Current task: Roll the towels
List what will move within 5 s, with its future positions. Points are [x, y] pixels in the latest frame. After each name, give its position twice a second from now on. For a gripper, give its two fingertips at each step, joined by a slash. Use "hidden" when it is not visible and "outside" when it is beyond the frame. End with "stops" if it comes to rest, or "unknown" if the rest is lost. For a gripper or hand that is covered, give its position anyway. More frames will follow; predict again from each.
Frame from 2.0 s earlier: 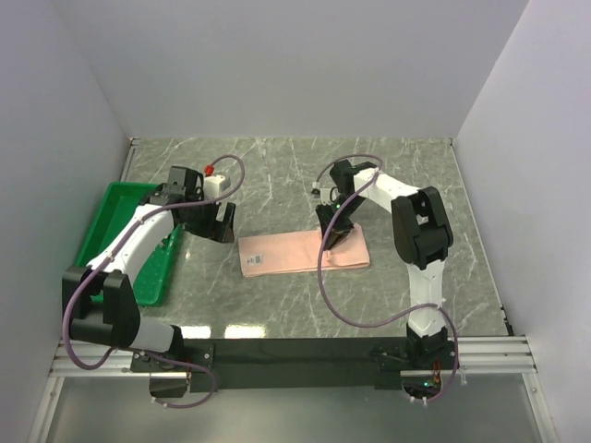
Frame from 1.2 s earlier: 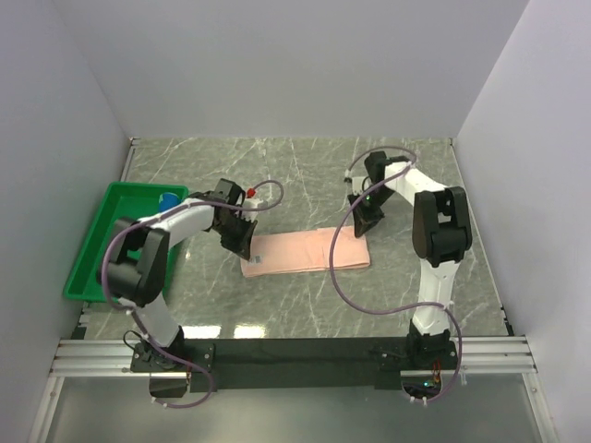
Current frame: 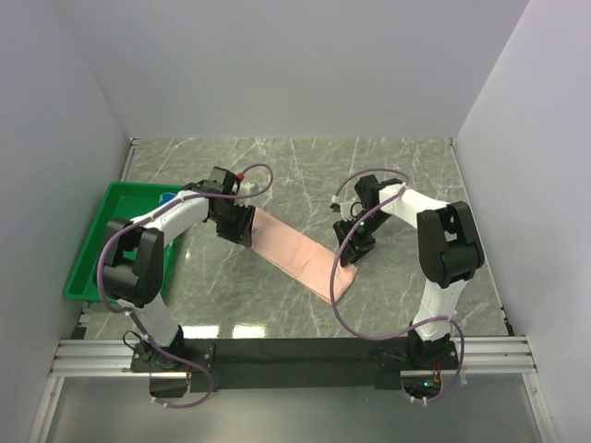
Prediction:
pink towel: [295, 256] [298, 243] [298, 236] [295, 235] [294, 234] [294, 242] [294, 249] [294, 247] [294, 244] stops
robot's left gripper: [240, 242]/[251, 244] [258, 226]/[261, 227] [250, 200]/[264, 204] [277, 237]/[283, 255] [295, 271]/[296, 292] [294, 292]/[294, 292] [289, 296]/[289, 296] [284, 278]/[284, 279] [284, 273]/[286, 277] [287, 270]/[289, 272] [287, 269]/[289, 270]
robot's right gripper: [342, 266]/[350, 263] [336, 278]/[342, 277] [328, 266]/[335, 266] [306, 243]/[312, 243] [302, 260]/[305, 261] [305, 270]/[308, 270] [303, 257]/[306, 257] [302, 267]/[305, 266] [305, 264]/[314, 262] [318, 263]/[326, 262] [318, 256]/[327, 245]

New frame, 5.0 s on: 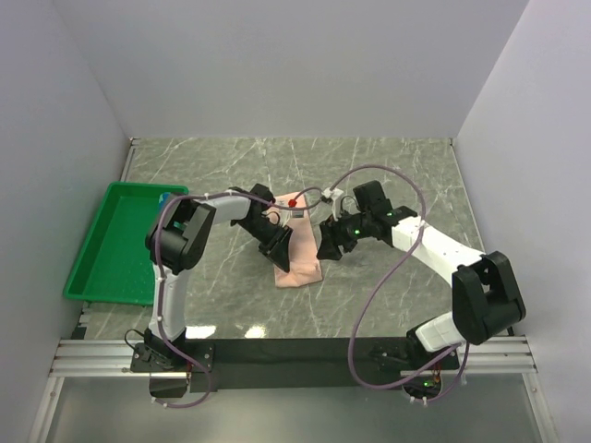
pink towel: [295, 241] [294, 240] [290, 238] [286, 236] [285, 235] [285, 234] [285, 234] [285, 234] [285, 234] [285, 239] [286, 242]
robot's left gripper: [287, 269]/[289, 270] [286, 269]/[288, 269] [280, 266]/[284, 266] [275, 263]/[277, 264] [276, 263]/[279, 263] [273, 263]/[280, 260] [246, 239]/[253, 243] [271, 258]/[272, 280] [286, 263]/[285, 277] [285, 281]/[285, 281] [288, 280]/[288, 280]
robot's right gripper: [317, 256]/[326, 245] [306, 265]/[313, 254] [304, 259]/[308, 254] [310, 249]/[317, 242] [297, 265]/[302, 261] [295, 266]/[299, 266] [296, 266]/[299, 265] [295, 266]/[297, 266] [295, 266]/[297, 266] [306, 246]/[315, 246] [350, 232]/[360, 224]

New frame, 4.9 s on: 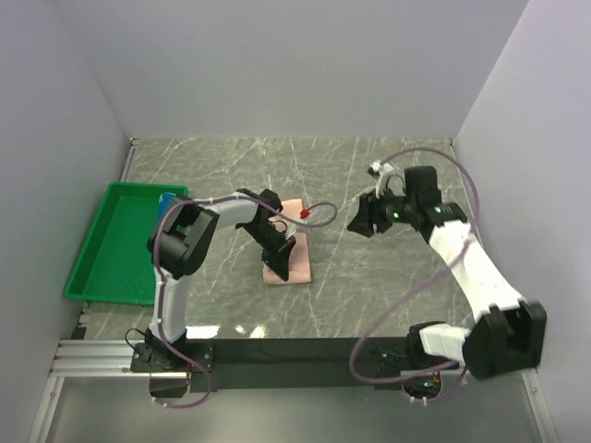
pink towel: [286, 242] [284, 246] [274, 249] [261, 252] [260, 253] [262, 255] [262, 256] [263, 256] [263, 256] [258, 254] [250, 259]
robot's left gripper: [288, 280]/[288, 280] [286, 284]/[286, 284] [276, 285]/[276, 285] [261, 285]/[264, 283] [229, 246]/[232, 246] [210, 249]/[215, 259] [251, 276]/[250, 296] [255, 284]/[255, 292] [259, 288]/[258, 290] [259, 283]/[259, 284] [252, 290]/[253, 290]
robot's right gripper: [348, 227]/[358, 220] [323, 277]/[327, 264] [285, 292]/[287, 278] [270, 286]/[270, 286] [271, 287]/[271, 287] [264, 286]/[264, 286] [262, 290]/[262, 290] [265, 288]/[265, 288] [288, 239]/[294, 238] [329, 224]/[335, 218] [280, 291]/[282, 276]

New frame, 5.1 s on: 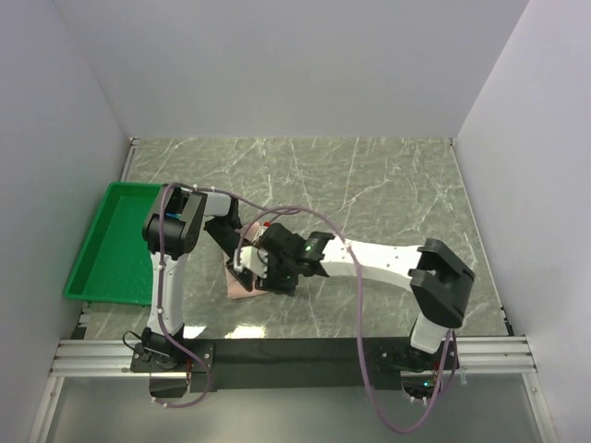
pink towel: [248, 260] [248, 262] [252, 273] [254, 281] [252, 278] [253, 275] [255, 273] [257, 271] stops
robot's left gripper: [252, 290]/[252, 290] [247, 288]/[248, 288] [234, 249]/[237, 251] [198, 230]/[204, 237] [222, 282]/[223, 298] [245, 291]/[242, 305] [248, 295]/[248, 295] [251, 292]/[251, 292] [252, 288]/[252, 288] stops
robot's right gripper: [276, 292]/[277, 277] [263, 287]/[263, 287] [268, 300]/[268, 300] [266, 308]/[266, 308] [265, 303]/[265, 303] [264, 296]/[264, 296] [273, 283]/[278, 282] [318, 227]/[327, 218] [317, 270]/[323, 255] [268, 294]/[269, 278] [265, 289]/[265, 289]

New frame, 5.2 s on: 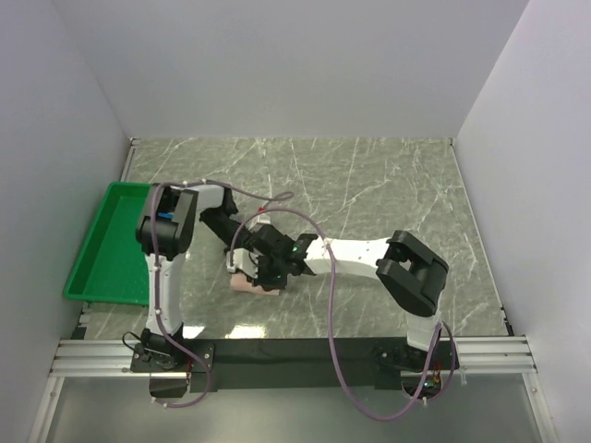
pink towel: [256, 268] [257, 281] [255, 282] [253, 283] [251, 283] [249, 283] stops
robot's left gripper: [250, 275]/[252, 275] [205, 218]/[210, 222] [226, 276]/[227, 295] [254, 287]/[250, 307] [249, 299]/[249, 299] [246, 295]/[246, 295] [247, 295]/[247, 295] [247, 288]/[247, 288] stops
robot's right gripper: [266, 288]/[266, 288] [267, 299]/[267, 298] [263, 305]/[263, 305] [262, 299]/[263, 299] [257, 291]/[266, 294] [269, 271]/[280, 275] [336, 219]/[343, 219] [302, 264]/[310, 245] [270, 300]/[269, 280] [261, 297]/[259, 277] [265, 294]/[264, 269]

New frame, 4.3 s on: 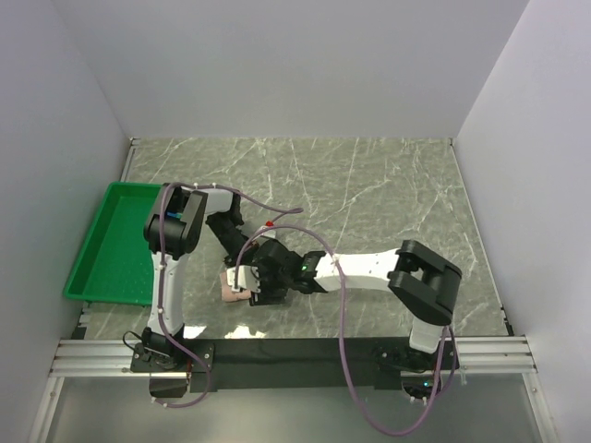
pink towel: [246, 281] [246, 281] [246, 281] [244, 280] [245, 295] [247, 294] [249, 292] [250, 291] stops
robot's left gripper: [247, 288]/[247, 288] [247, 288]/[247, 288] [247, 288]/[247, 288] [241, 277]/[243, 278] [203, 214]/[208, 221] [215, 267]/[217, 283] [243, 289]/[241, 303] [247, 292]/[246, 295] [247, 287]/[247, 289] stops
robot's right gripper: [263, 299]/[261, 279] [263, 294]/[262, 270] [258, 292]/[256, 271] [255, 289]/[255, 289] [257, 303]/[257, 302] [259, 301]/[260, 301] [261, 297]/[261, 297] [268, 277]/[274, 278] [296, 260]/[304, 257] [301, 263]/[309, 251] [271, 294]/[273, 271]

